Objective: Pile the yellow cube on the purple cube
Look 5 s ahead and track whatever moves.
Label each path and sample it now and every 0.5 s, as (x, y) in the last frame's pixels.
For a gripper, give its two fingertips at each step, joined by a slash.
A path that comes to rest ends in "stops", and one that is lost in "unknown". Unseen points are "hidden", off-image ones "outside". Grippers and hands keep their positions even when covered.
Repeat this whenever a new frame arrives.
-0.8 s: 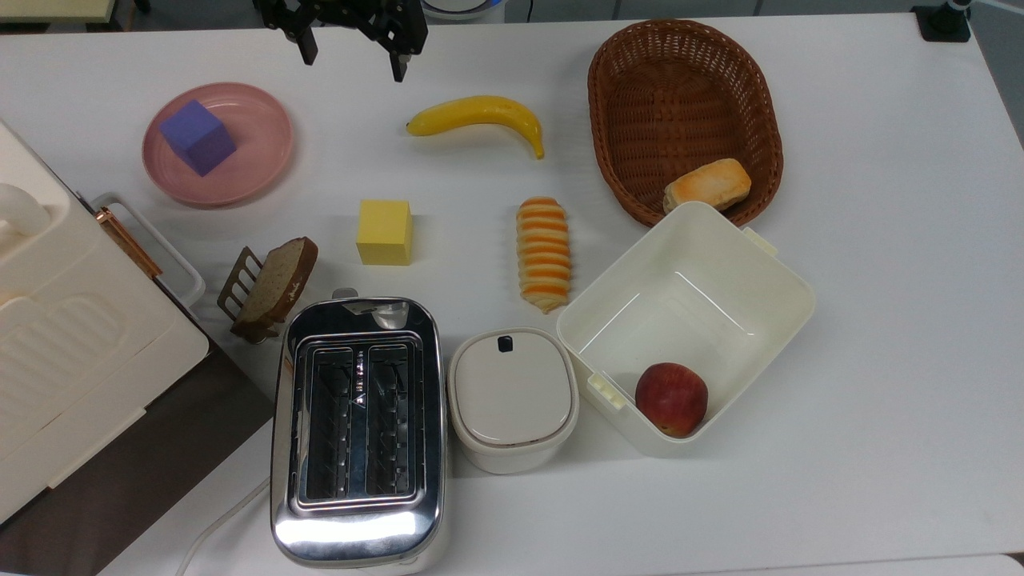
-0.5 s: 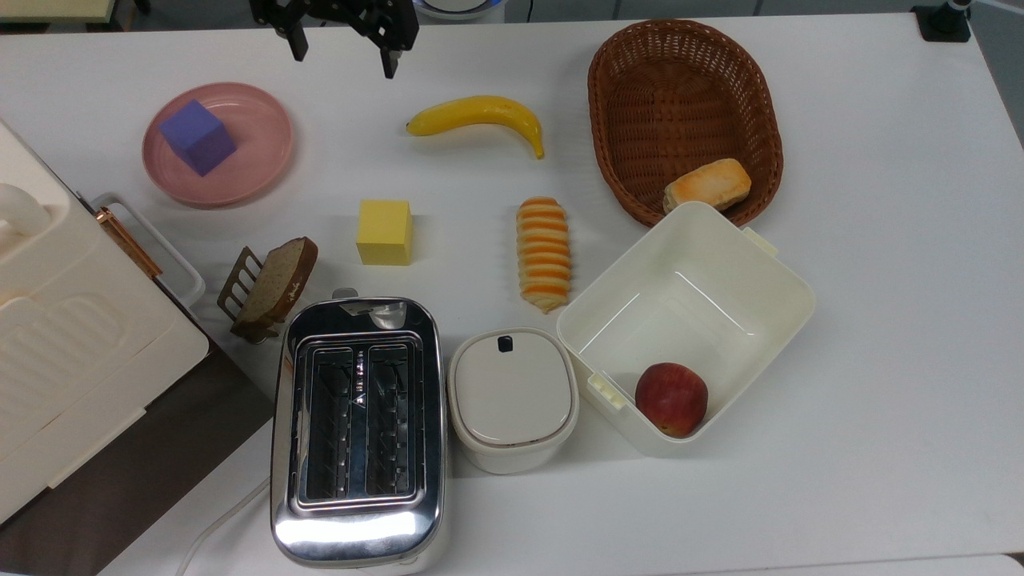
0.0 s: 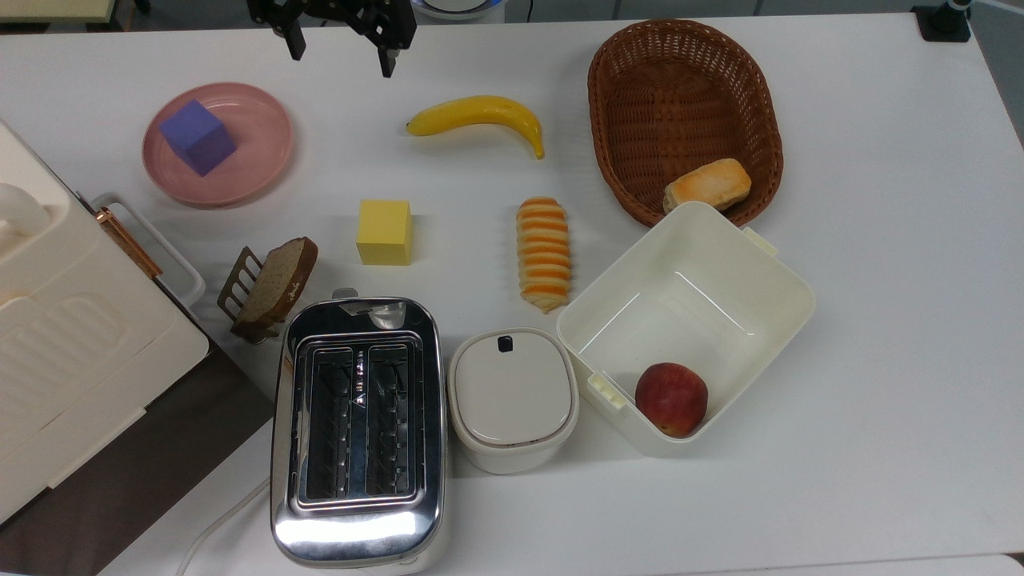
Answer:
yellow cube: (384, 232) (384, 232) (384, 232) (384, 232) (384, 232) (384, 232) (384, 232) (379, 233) (366, 230) (310, 180) (239, 119)
gripper: (303, 54)/(385, 69) (319, 101)/(399, 114) (311, 145)/(385, 160) (324, 169)/(397, 179) (328, 202)/(400, 211) (339, 208)/(411, 216) (339, 221)/(408, 229) (345, 228)/(410, 235) (349, 234)/(392, 238) (287, 165)/(332, 179) (214, 101)/(257, 124)

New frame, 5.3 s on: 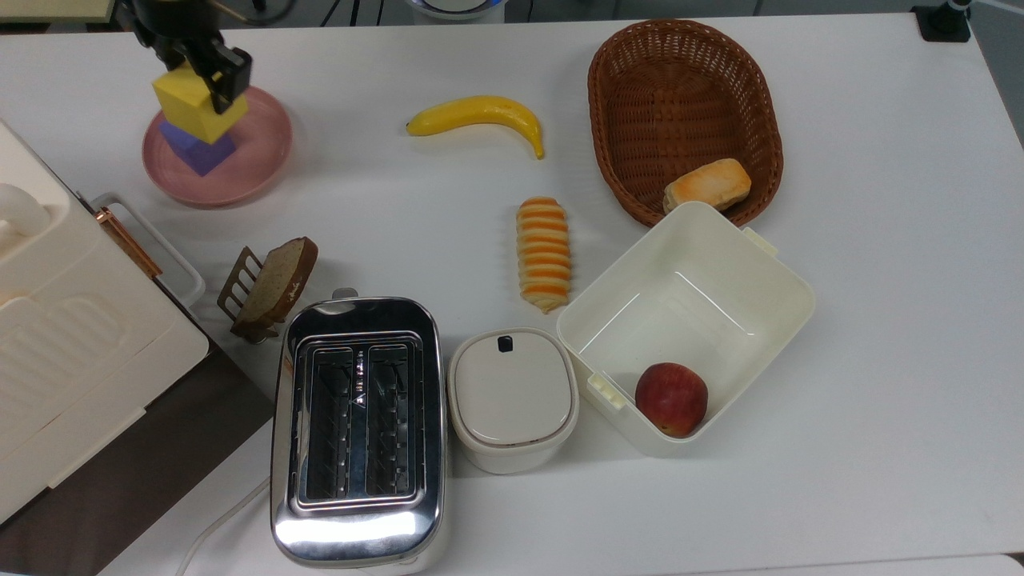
yellow cube: (200, 101) (171, 68) (156, 73) (161, 106) (169, 110) (176, 109) stops
gripper: (185, 83)/(223, 108) (154, 52)/(189, 74) (145, 56)/(179, 78) (149, 98)/(183, 119) (157, 99)/(190, 120) (162, 99)/(196, 119) (156, 93)/(201, 119) (149, 87)/(206, 120) (157, 66)/(219, 103) (204, 40)/(276, 74) (250, 49)/(332, 75)

